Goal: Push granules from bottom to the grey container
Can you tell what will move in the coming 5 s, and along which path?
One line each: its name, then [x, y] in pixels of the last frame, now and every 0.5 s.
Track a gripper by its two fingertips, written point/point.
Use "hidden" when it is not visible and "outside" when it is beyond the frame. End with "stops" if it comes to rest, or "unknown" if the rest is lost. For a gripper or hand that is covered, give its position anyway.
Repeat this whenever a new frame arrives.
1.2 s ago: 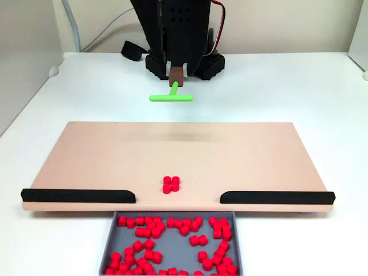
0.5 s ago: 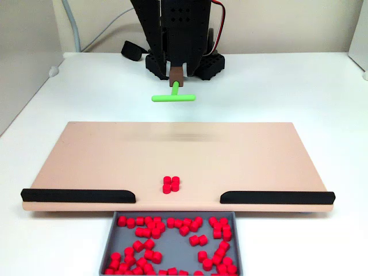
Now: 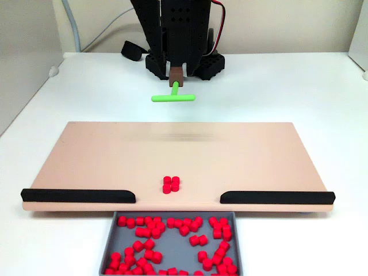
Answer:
green T-shaped pusher with brown handle: [175, 87] [175, 89] [174, 91] [174, 97] [173, 116] [172, 136] [171, 156] [170, 174] [168, 193] [172, 140] [176, 93]
red granule: [167, 181] [167, 181] [167, 181] [167, 181] [167, 181] [167, 181] [167, 187] [166, 204] [164, 220] stops
red granule: [175, 181] [175, 181] [175, 181] [175, 181] [175, 181] [175, 181] [175, 189] [174, 211] [173, 233] stops
red granule: [167, 189] [167, 189] [167, 189] [167, 189] [167, 189] [167, 189] [170, 202] [178, 233] [186, 265] stops
red granule: [175, 187] [175, 187] [175, 187] [175, 187] [175, 187] [175, 187] [178, 199] [185, 228] [192, 258] stops
gripper: [169, 75]/[177, 75] [167, 75]/[175, 75] [167, 75]/[175, 75] [166, 81]/[174, 81] [161, 103]/[169, 103] [164, 126]/[172, 127] [166, 140]/[175, 140] [163, 166]/[171, 166] [164, 177]/[173, 177] [171, 133]/[181, 133] [168, 78]/[177, 78]

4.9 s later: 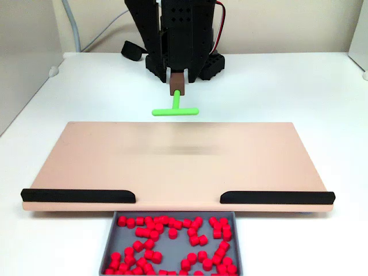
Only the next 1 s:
green T-shaped pusher with brown handle: [176, 98] [174, 77] [172, 76]
gripper: [169, 84]/[177, 84] [167, 64]/[176, 64] [166, 62]/[174, 62]

